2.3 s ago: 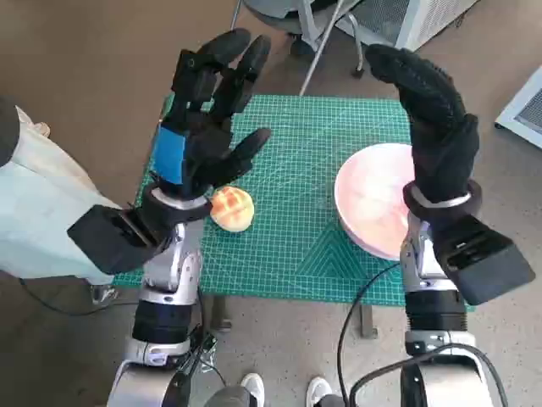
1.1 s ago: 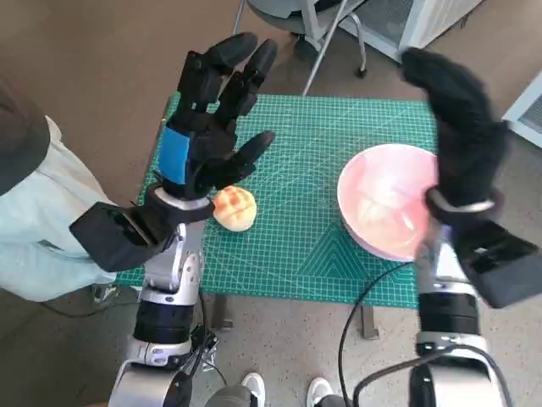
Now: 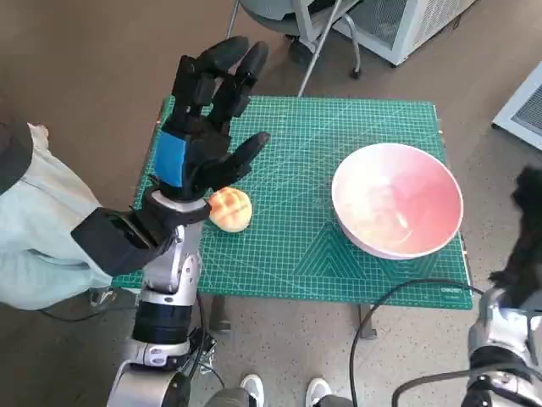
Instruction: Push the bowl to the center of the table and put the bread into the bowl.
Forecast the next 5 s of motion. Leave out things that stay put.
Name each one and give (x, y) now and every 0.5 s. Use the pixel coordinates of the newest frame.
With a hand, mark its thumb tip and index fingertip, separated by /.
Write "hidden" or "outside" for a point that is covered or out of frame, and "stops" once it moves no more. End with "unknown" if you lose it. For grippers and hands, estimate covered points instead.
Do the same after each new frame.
pink bowl: (398, 201) (394, 200) (380, 198) (354, 191) (329, 185) stops
left robot hand: (268, 135)/(264, 43) (262, 135)/(258, 44) (254, 140)/(249, 52) (243, 146)/(237, 60) (231, 152)/(224, 69) (199, 165)/(186, 85) (154, 167)/(139, 87) (132, 186)/(141, 118) (136, 212)/(176, 164) (142, 220)/(183, 178) (147, 229)/(190, 193)
right robot hand: (540, 195)/(527, 171) (528, 210)/(490, 191) (490, 196)/(455, 180) (471, 169)/(436, 155) (456, 141)/(420, 128) (467, 130)/(427, 116) (490, 97)/(419, 54) (473, 117)/(375, 53) (472, 126)/(372, 60) (470, 128)/(371, 63) (468, 130)/(370, 65)

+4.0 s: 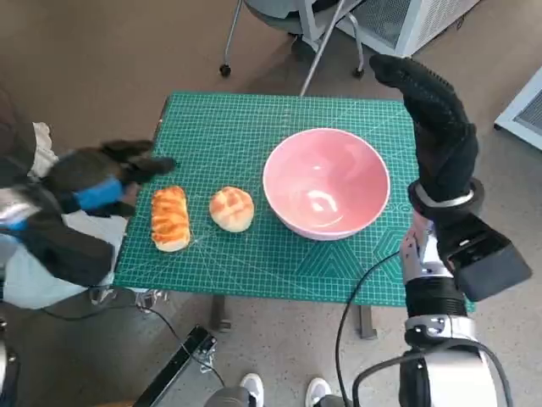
long ridged bread loaf: (171, 218) (171, 218) (171, 218) (171, 218) (173, 222) (175, 219) (165, 169) (178, 100) (255, 109) (307, 143) (309, 175)
left robot hand: (135, 211)/(175, 163) (141, 220)/(182, 177) (147, 229)/(189, 192) (152, 237)/(196, 207) (156, 241)/(202, 216) (158, 234)/(199, 212) (146, 187)/(184, 157) (152, 127)/(201, 85) (228, 133)/(283, 93) (284, 154)/(335, 116) (286, 169)/(336, 117)
right robot hand: (473, 126)/(372, 60) (471, 128)/(371, 62) (469, 130)/(370, 65) (467, 132)/(369, 67) (468, 135)/(371, 70) (469, 137)/(371, 74) (472, 142)/(375, 77) (475, 145)/(379, 79) (476, 148)/(382, 81) (477, 151)/(384, 82) (485, 155)/(392, 83)

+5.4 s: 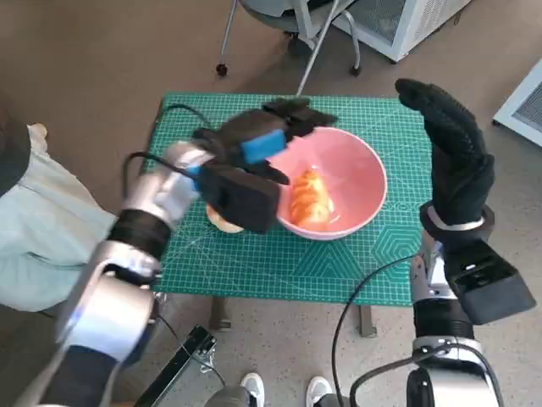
long ridged bread loaf: (311, 201) (326, 201) (335, 201) (322, 202) (321, 202) (323, 203) (325, 204) (326, 204) (324, 204) stops
round bread bun: (232, 209) (232, 209) (232, 209) (232, 209) (232, 209) (233, 173) (233, 128) (251, 102) (289, 148) (327, 193) (338, 195)
left robot hand: (288, 181)/(336, 119) (254, 187)/(295, 119) (221, 196)/(254, 125) (221, 216)/(249, 152) (225, 223)/(256, 175) (224, 193)/(256, 145) (223, 155)/(255, 101) (241, 130)/(277, 70) (282, 163)/(323, 101) (323, 195)/(368, 131) (303, 157)/(321, 73)
right robot hand: (491, 158)/(398, 84) (487, 158)/(395, 85) (487, 157)/(395, 86) (486, 155)/(390, 88) (488, 154)/(389, 88) (490, 155)/(393, 87) (492, 156)/(397, 86) (494, 155)/(398, 85) (496, 154)/(399, 84) (499, 153)/(401, 83) (509, 142)/(407, 70)

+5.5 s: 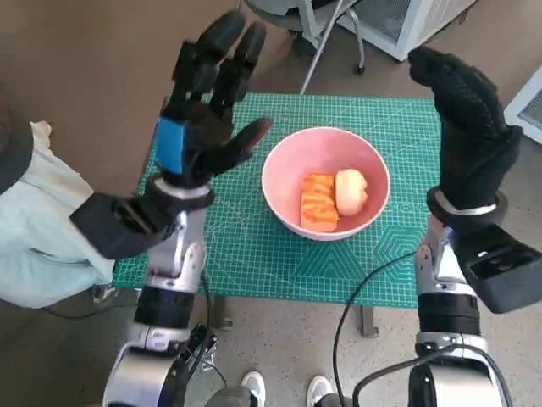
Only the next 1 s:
left robot hand: (270, 121)/(259, 25) (262, 130)/(253, 26) (257, 136)/(250, 26)
right robot hand: (519, 129)/(412, 53) (504, 123)/(398, 48) (495, 120)/(390, 44)

